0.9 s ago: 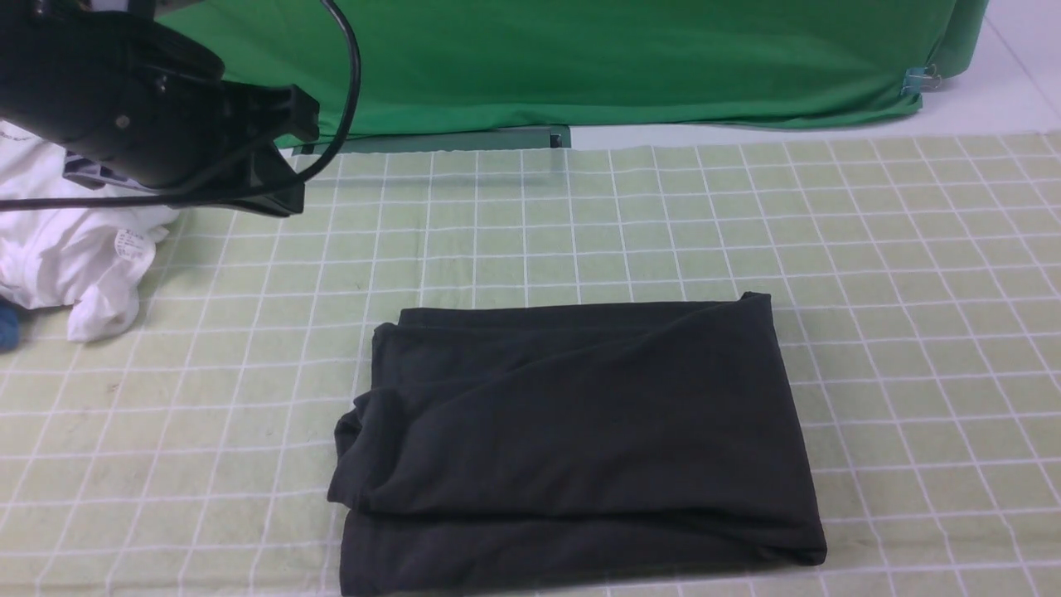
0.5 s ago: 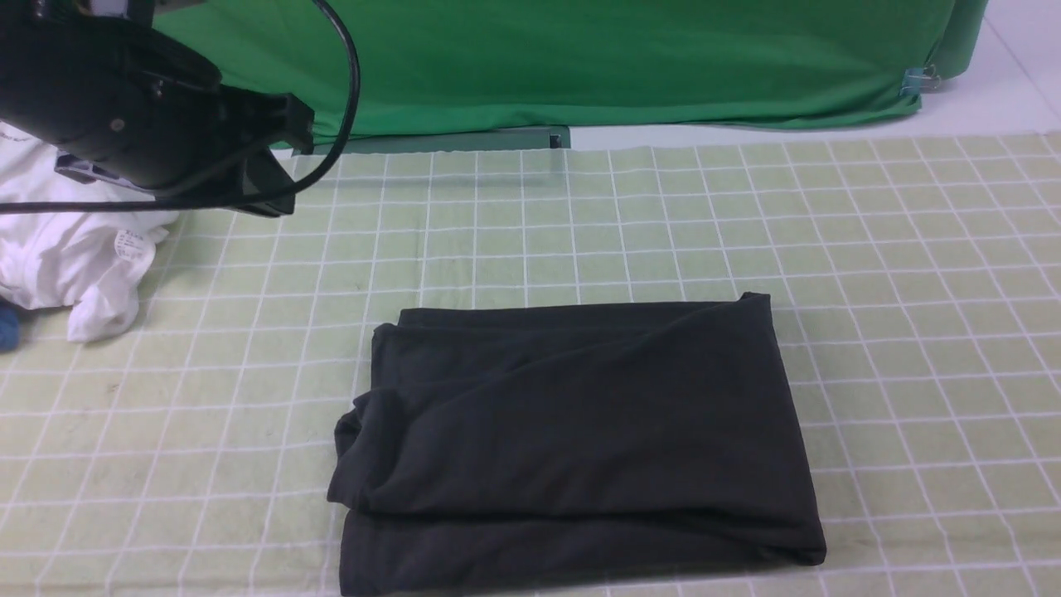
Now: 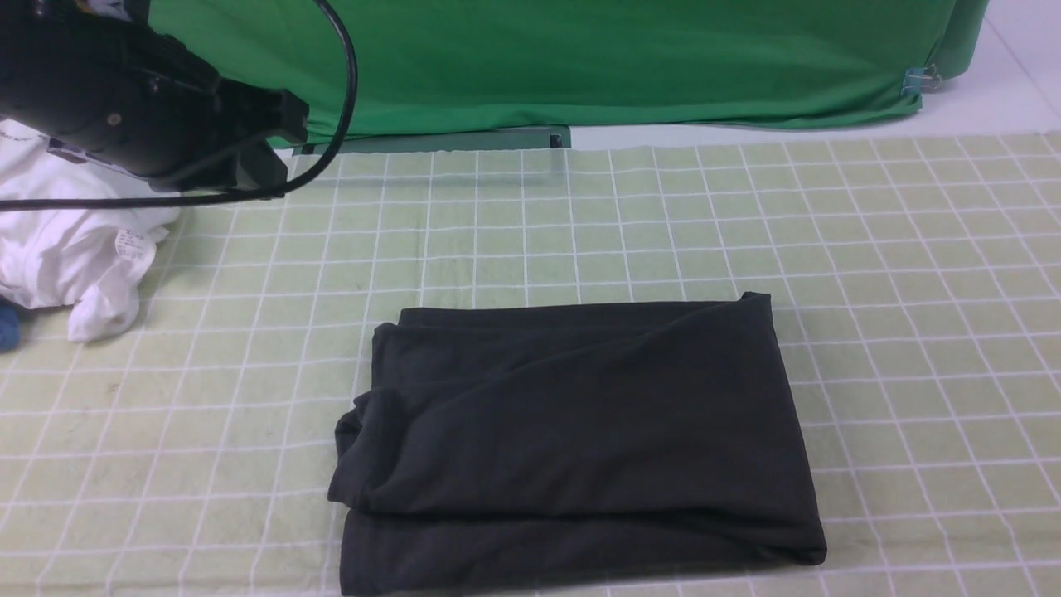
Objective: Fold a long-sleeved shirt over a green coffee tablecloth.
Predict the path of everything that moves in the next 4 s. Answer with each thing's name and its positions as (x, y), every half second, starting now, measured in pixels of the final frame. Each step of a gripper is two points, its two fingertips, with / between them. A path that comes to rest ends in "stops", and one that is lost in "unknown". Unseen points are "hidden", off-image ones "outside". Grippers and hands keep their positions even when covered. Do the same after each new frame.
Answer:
robot's left gripper: (273, 181)/(275, 180) (213, 147)/(216, 147) (98, 328)/(101, 329) (49, 384)/(52, 384) outside (28, 467)/(36, 468) (23, 501)/(30, 501) stops

